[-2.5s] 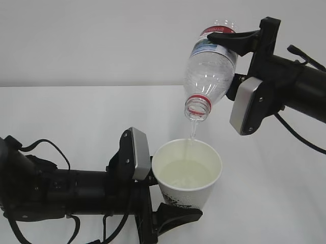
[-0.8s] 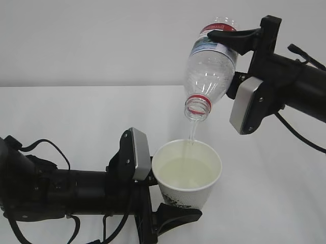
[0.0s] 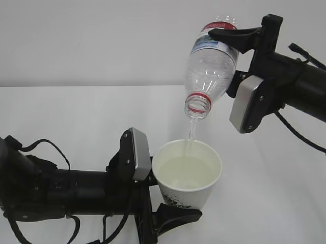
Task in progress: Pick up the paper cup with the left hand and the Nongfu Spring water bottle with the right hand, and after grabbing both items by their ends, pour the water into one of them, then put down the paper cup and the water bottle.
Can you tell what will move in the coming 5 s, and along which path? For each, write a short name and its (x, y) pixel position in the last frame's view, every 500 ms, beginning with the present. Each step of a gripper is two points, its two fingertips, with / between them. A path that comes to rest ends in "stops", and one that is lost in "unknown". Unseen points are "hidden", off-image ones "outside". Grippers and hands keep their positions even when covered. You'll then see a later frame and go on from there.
clear water bottle with red label: (212, 64) (213, 63) (213, 63) (213, 62) (214, 62) (214, 61) (215, 58) (218, 53) (222, 46) (228, 35) (233, 27)
robot's right gripper: (207, 63)/(213, 35) (208, 63)/(214, 35) (208, 63)/(214, 35) (208, 63)/(214, 35) (207, 63)/(215, 34) (207, 63)/(215, 34) (206, 63)/(216, 34) (206, 61)/(219, 33) (206, 60)/(221, 32) (211, 53)/(229, 28) (213, 49)/(232, 27)

